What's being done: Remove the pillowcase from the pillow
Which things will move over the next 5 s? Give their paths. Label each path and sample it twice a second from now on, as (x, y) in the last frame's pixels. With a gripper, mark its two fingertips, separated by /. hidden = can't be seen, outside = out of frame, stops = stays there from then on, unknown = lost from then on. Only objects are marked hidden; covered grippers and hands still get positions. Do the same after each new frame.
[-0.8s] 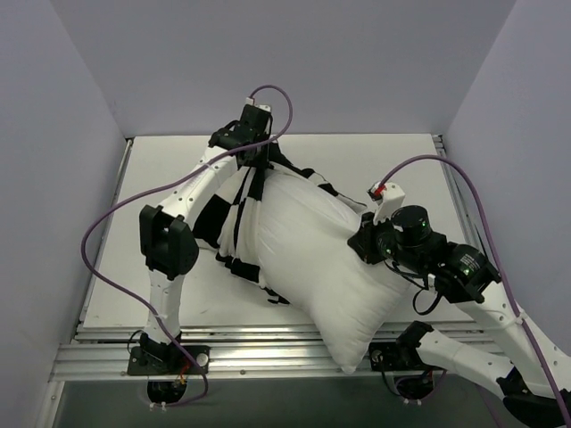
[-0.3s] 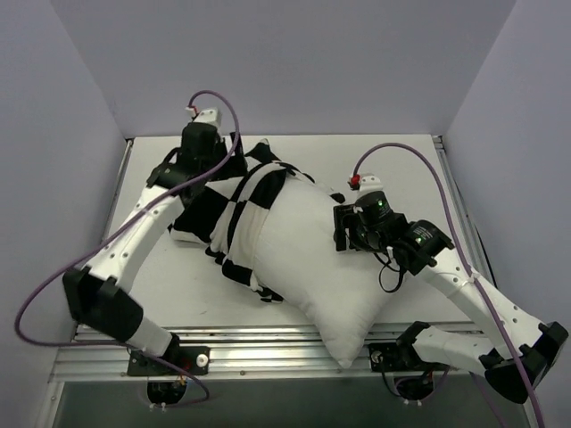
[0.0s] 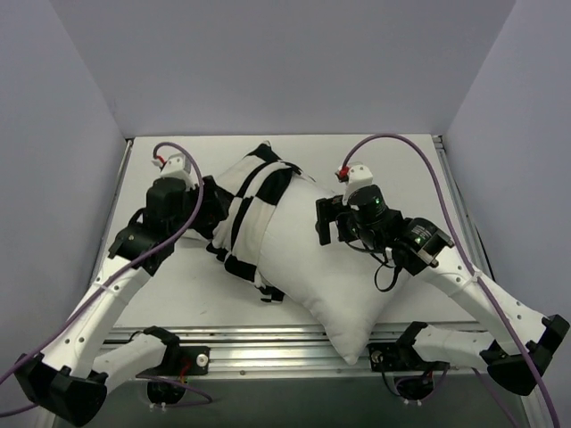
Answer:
white pillow: (305, 244) (305, 244) (307, 243) (309, 241) (329, 258) (329, 264) (325, 265) (325, 266) (321, 271) (321, 274) (341, 248)
black-and-white checkered pillowcase: (244, 212) (244, 212) (242, 205) (241, 200) (258, 211) (261, 207) (259, 202) (259, 202) (249, 204) (237, 213) (218, 209)
robot's left gripper: (198, 209)/(228, 203) (221, 253)/(244, 248) (238, 252)/(257, 249) (240, 246)/(241, 246) (218, 220)/(218, 220) (221, 221)/(222, 220) (210, 179)/(238, 177) (278, 163)/(299, 177) (284, 179)/(285, 179) (238, 168)/(238, 168) (165, 170)/(166, 170)
robot's right gripper: (318, 226)/(348, 217) (273, 264)/(300, 242) (273, 265)/(298, 244) (292, 249)/(292, 248) (331, 242)/(331, 242) (312, 268)/(312, 268) (302, 246)/(331, 231) (310, 211)/(339, 206) (301, 218)/(301, 218) (314, 228)/(314, 228) (341, 219)/(341, 219)

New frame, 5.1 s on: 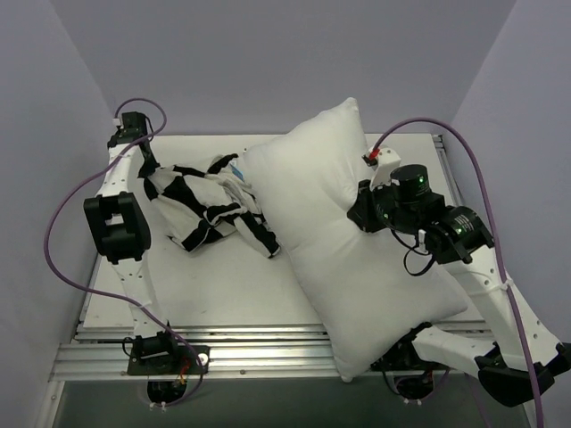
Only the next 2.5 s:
white pillow: (348, 239) (376, 227) (388, 226) (403, 225) stops
robot's left gripper: (148, 176)/(148, 176) (161, 156)/(162, 155) (186, 175)/(192, 175) (171, 201)/(204, 196) (77, 213)/(119, 199) (22, 283)/(63, 263)
robot's right gripper: (350, 215)/(350, 215) (373, 182)/(374, 182) (374, 165)/(382, 167) (379, 144)/(413, 153) (486, 159)/(533, 179) (521, 220)/(568, 244)

